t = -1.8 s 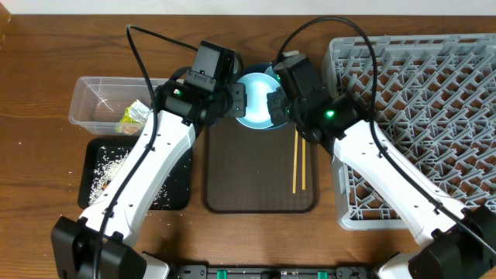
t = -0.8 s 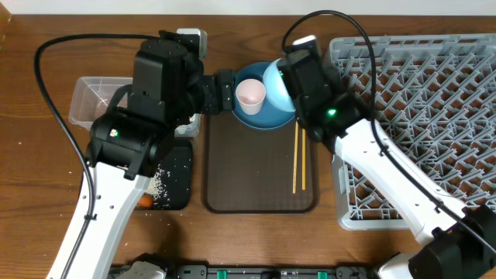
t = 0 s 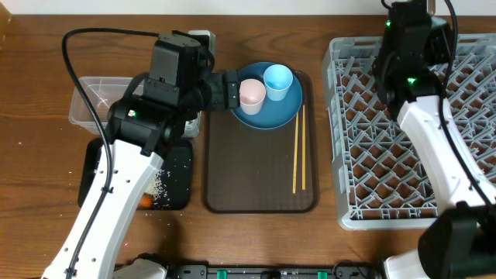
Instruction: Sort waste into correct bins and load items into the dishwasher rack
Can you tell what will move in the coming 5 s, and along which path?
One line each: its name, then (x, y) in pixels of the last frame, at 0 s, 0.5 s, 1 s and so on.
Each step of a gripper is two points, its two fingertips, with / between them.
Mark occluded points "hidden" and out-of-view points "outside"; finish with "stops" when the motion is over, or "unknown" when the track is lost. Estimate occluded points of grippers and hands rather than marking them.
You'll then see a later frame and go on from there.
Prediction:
light blue bowl: hidden hidden hidden (436, 60) (431, 62) (423, 63) (408, 65) (394, 82) hidden (391, 87) (387, 87)
right gripper: (442, 37)/(447, 38) (438, 40)/(444, 40) (435, 43)/(440, 42) (432, 47)/(437, 44) (425, 47)/(431, 45) (418, 48)/(423, 46) (398, 51)/(404, 49) (375, 55)/(384, 46) (393, 53)/(404, 45) (407, 68)/(410, 53) (394, 80)/(401, 67)

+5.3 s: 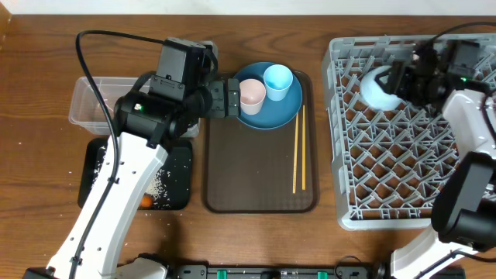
right gripper: (376, 80)/(390, 70) (355, 77)/(362, 66) (333, 74)/(334, 62) (299, 79)/(299, 66) (280, 87)/(283, 77) (279, 88)/(283, 78) (280, 84)/(283, 72) (281, 87)/(284, 74) (282, 89)/(285, 76) (290, 89)/(291, 75) (292, 90)/(293, 76)

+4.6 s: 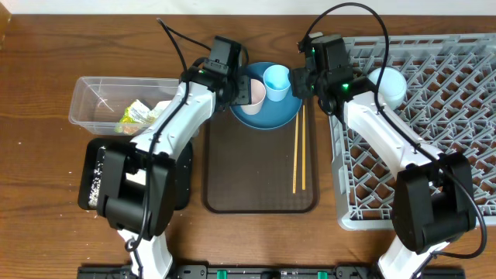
pink cup: (251, 96) (251, 96) (251, 97) (248, 96) (237, 78) (225, 60) (254, 67) (269, 76) stops
left gripper: (247, 92)/(234, 95) (246, 93)/(234, 95) (243, 94)/(235, 96) (239, 93)/(235, 94) (228, 78)/(224, 80) (212, 60)/(208, 67) (239, 63)/(237, 68) (252, 68)/(250, 73) stops
right gripper: (292, 89)/(293, 75) (292, 90)/(293, 76) (292, 91)/(293, 77) (291, 91)/(291, 76) (293, 90)/(296, 73) (308, 78)/(322, 62) (303, 102)/(306, 64) (284, 108)/(287, 62) (272, 107)/(276, 61) (270, 104)/(275, 62) (267, 101)/(274, 63)

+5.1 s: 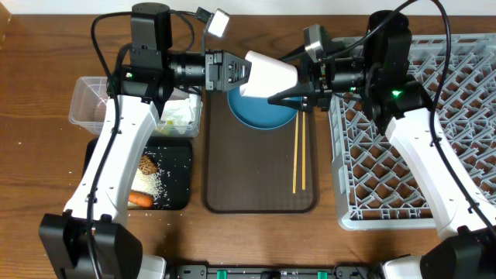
pink cup: (268, 76) (289, 69) (310, 62) (342, 89) (370, 119) (377, 137) (372, 142) (371, 147) (369, 151) (368, 156) (367, 157)
left gripper: (253, 67)/(250, 74) (250, 68)/(248, 74) (248, 69)/(247, 74) (236, 71)/(233, 76) (225, 74)/(221, 79) (221, 76)/(218, 81) (219, 77)/(216, 82) stops
right gripper: (267, 101)/(274, 63) (286, 89)/(295, 60) (305, 78)/(316, 58) (335, 102)/(347, 85) (361, 128)/(372, 112) (366, 142)/(374, 125) (362, 146)/(370, 129) (360, 150)/(368, 133) (359, 154)/(366, 137) (357, 159)/(365, 142) (356, 160)/(364, 143)

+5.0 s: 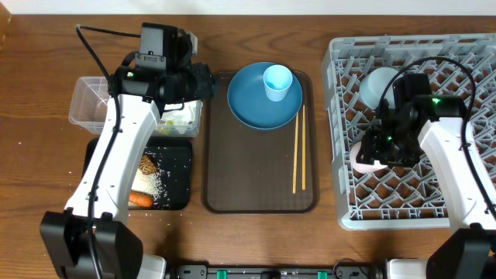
light blue cup: (277, 83) (277, 83) (277, 83) (277, 83) (277, 83) (277, 83) (277, 84) (276, 86) (271, 87) (257, 65) (257, 60)
left gripper: (215, 79)/(212, 84) (215, 79)/(212, 84) (215, 79)/(212, 84) (226, 81)/(221, 85) (251, 82)/(243, 85) (271, 81)/(260, 82) (271, 85)/(260, 84) (268, 88)/(261, 86) (262, 87)/(258, 87) (244, 65)/(241, 68) (241, 56)/(237, 61)
right gripper: (357, 160)/(364, 143) (354, 160)/(362, 143) (351, 163)/(359, 139) (355, 148)/(359, 124) (361, 128)/(362, 108) (361, 129)/(362, 109) (361, 130)/(362, 110) (361, 130)/(362, 110) (358, 128)/(361, 109) (345, 120)/(353, 100) (323, 108)/(342, 86)

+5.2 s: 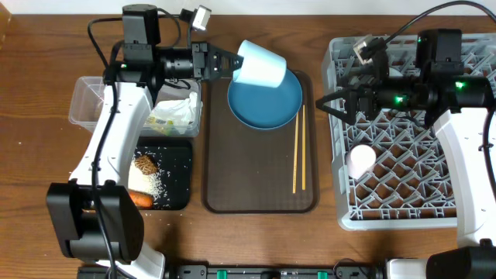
light blue cup: (260, 66) (276, 78) (279, 80) (278, 80) (278, 80) (279, 79) (279, 79) (279, 76) (278, 75) stops
left gripper: (244, 59)/(241, 64) (261, 67)/(258, 72) (264, 69)/(261, 74) (263, 69)/(260, 74) (264, 69)/(261, 74) (265, 69)/(262, 74) (266, 69)/(263, 74) (265, 66)/(262, 71) (264, 65)/(261, 71) (265, 68)/(261, 78) (265, 69)/(261, 80)
right gripper: (315, 103)/(338, 81) (296, 112)/(312, 76) (286, 113)/(301, 73) (280, 111)/(295, 71) (280, 106)/(293, 71) (279, 104)/(291, 71) (277, 102)/(290, 71) (273, 102)/(288, 70) (273, 101)/(288, 68) (272, 98)/(287, 66) (272, 96)/(286, 64)

